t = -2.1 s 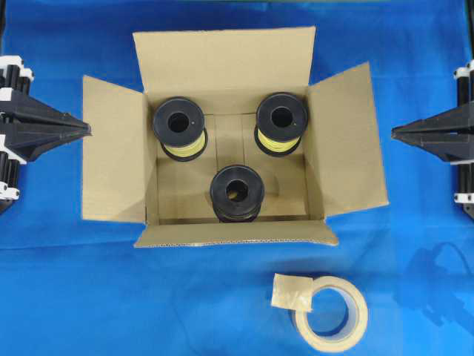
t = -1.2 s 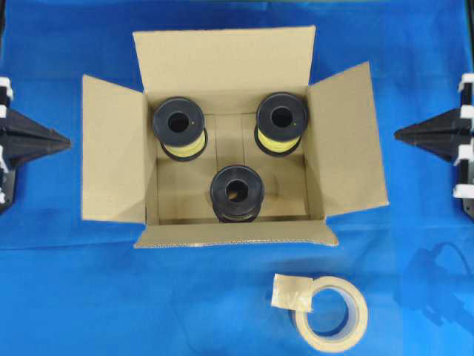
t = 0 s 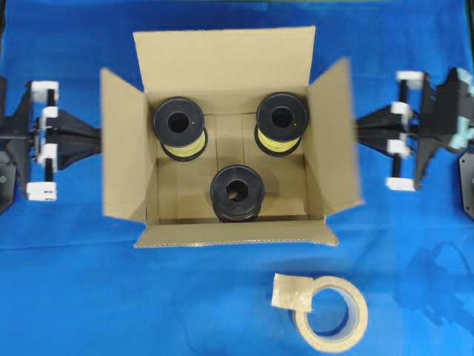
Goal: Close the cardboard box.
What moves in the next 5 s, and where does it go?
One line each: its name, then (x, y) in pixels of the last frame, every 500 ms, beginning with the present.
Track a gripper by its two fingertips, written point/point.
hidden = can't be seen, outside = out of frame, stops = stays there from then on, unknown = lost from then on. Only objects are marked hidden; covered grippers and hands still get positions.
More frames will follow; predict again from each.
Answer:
robot's left gripper: (113, 142)/(113, 145) (180, 119)/(180, 122) (218, 124)/(218, 126) (228, 121)/(228, 124) (261, 86)/(261, 89) (259, 83)/(260, 85) (258, 85)/(259, 88) (258, 87)/(259, 89) (258, 87)/(258, 90) (258, 89)/(258, 92) (258, 92)/(259, 94)
robot's right gripper: (339, 133)/(340, 127) (281, 126)/(282, 120) (255, 133)/(255, 128) (254, 133)/(255, 128) (254, 136)/(255, 131) (254, 137)/(255, 132) (264, 127)/(264, 121) (311, 217)/(309, 210) (322, 287)/(320, 280) (324, 256)/(322, 249) (307, 192)/(307, 186)

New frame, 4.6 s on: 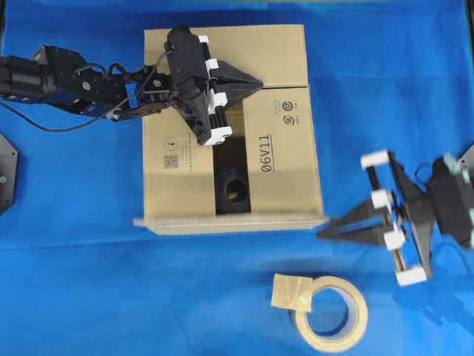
robot's left gripper: (258, 90)/(259, 92) (258, 92)/(259, 94) (258, 92)/(259, 94) (253, 85)/(254, 87) outside/(230, 1) outside (220, 5)/(221, 8) (218, 12)/(219, 15) (220, 75)/(220, 78) (211, 120)/(212, 123) (204, 128)/(205, 131)
robot's right gripper: (323, 240)/(322, 233) (305, 189)/(305, 183) (301, 184)/(301, 179) (299, 184)/(299, 178) (298, 183)/(298, 177) (298, 183)/(298, 177) (298, 182)/(298, 177) (297, 180)/(297, 175) (297, 177)/(297, 172) (296, 175)/(297, 169) (295, 163)/(296, 158)

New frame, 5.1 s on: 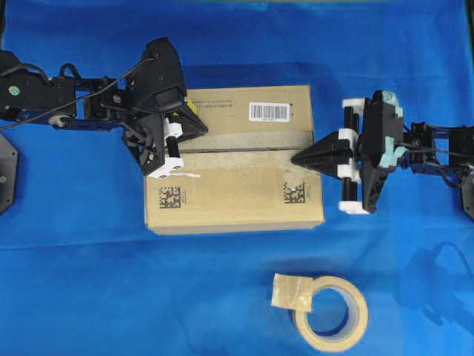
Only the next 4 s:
robot's left gripper: (204, 129)/(205, 131) (205, 130)/(205, 133) (206, 129)/(206, 132) (180, 136)/(181, 139) (165, 149)/(165, 152) (168, 155)/(168, 158) stops
robot's right gripper: (295, 161)/(296, 156) (296, 148)/(297, 143) stops

